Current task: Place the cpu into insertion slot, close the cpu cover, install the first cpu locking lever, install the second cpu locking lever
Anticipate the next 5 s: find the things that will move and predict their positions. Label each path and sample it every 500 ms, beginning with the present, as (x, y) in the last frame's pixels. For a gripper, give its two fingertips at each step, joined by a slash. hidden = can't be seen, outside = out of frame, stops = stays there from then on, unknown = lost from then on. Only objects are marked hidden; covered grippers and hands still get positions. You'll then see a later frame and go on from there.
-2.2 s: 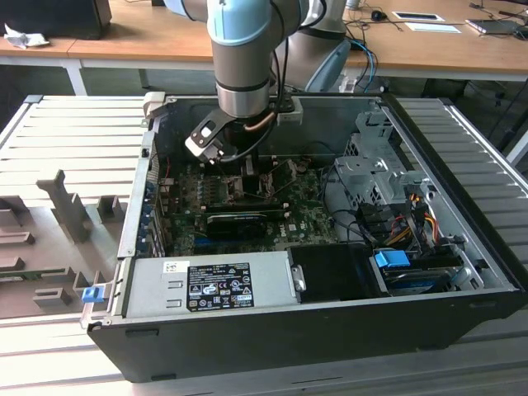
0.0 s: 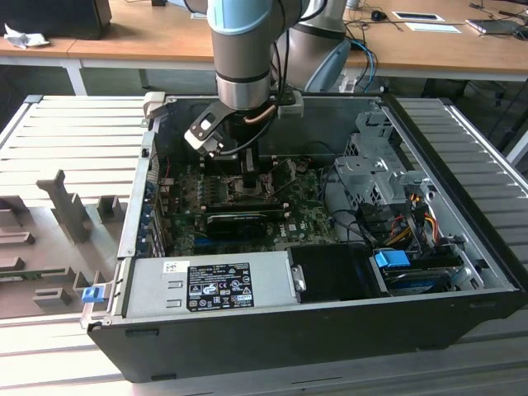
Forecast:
gripper: (252, 196)/(251, 188) (252, 191)/(251, 190) (252, 190)/(252, 189) (252, 188)/(251, 188) (255, 187)/(255, 187) (256, 185)/(256, 184) (256, 181)/(256, 181) (258, 181)/(258, 181) (258, 179)/(258, 178) (258, 175)/(258, 175) (262, 174)/(262, 174)

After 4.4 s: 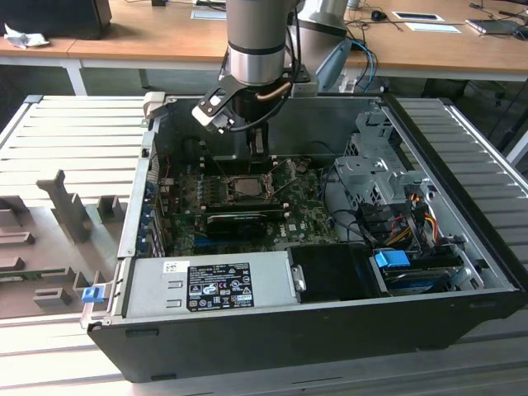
gripper: (258, 176)/(258, 176) (262, 174)/(262, 174) (265, 174)/(265, 174) (266, 174)/(266, 174) (267, 172)/(267, 172) (272, 172)/(272, 171) (275, 171)/(275, 171) (280, 171)/(280, 171) (287, 171)/(287, 170) (297, 170)/(297, 170) (306, 170)/(305, 169)

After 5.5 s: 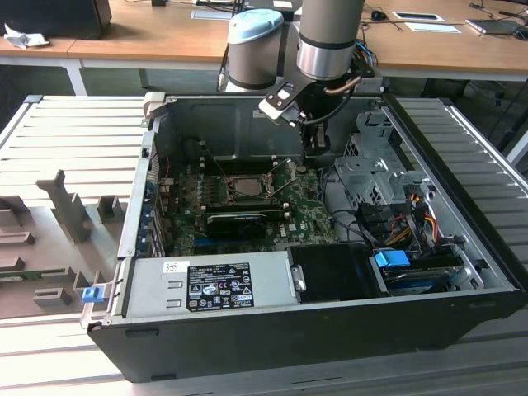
metal CPU socket cover: (281, 177) (281, 177) (281, 177) (280, 176) (279, 176) (278, 175) (275, 174) (272, 173) (269, 173) (264, 175) (260, 178)
gripper: (313, 169)/(312, 169) (315, 170)/(315, 169) (313, 174)/(313, 174) (305, 176)/(305, 176) (302, 176)/(302, 176) (298, 177)/(298, 176) (293, 177)/(293, 177) (288, 178)/(288, 177) (280, 178)/(280, 178) (275, 179)/(275, 179) (270, 181)/(270, 180)

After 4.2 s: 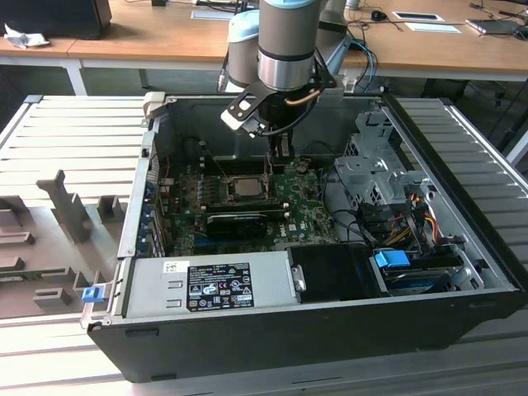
metal CPU socket cover: (267, 172) (263, 176) (258, 180) (253, 184) (248, 187) stops
gripper: (278, 179)/(278, 178) (273, 179)/(273, 179) (269, 182)/(269, 182) (265, 185)/(265, 185) (261, 186)/(261, 186) (260, 186)/(260, 186) (259, 186)/(258, 186) stops

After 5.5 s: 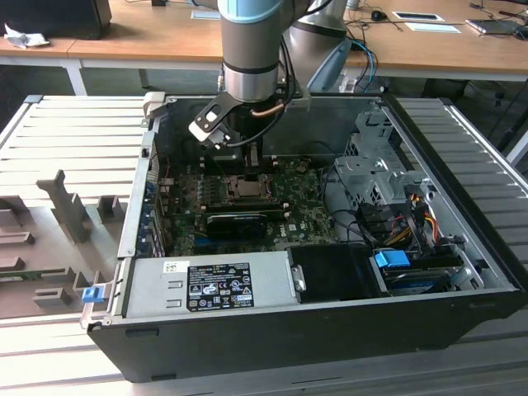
gripper: (253, 187)/(253, 187) (249, 189)/(249, 189) (243, 193)/(243, 193) (242, 196)/(242, 195) (245, 196)/(245, 196) (246, 195)/(246, 195) (245, 193)/(244, 192) (250, 192)/(250, 192) (254, 192)/(254, 192) stops

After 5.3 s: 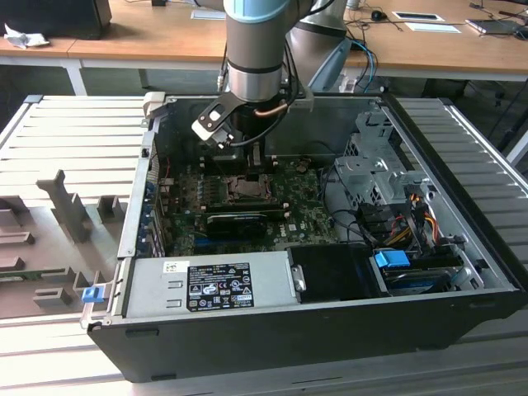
gripper: (254, 187)/(254, 186) (254, 185)/(254, 184) (254, 182)/(254, 182) (255, 176)/(255, 176) (255, 166)/(255, 166) (255, 159)/(255, 159) stops

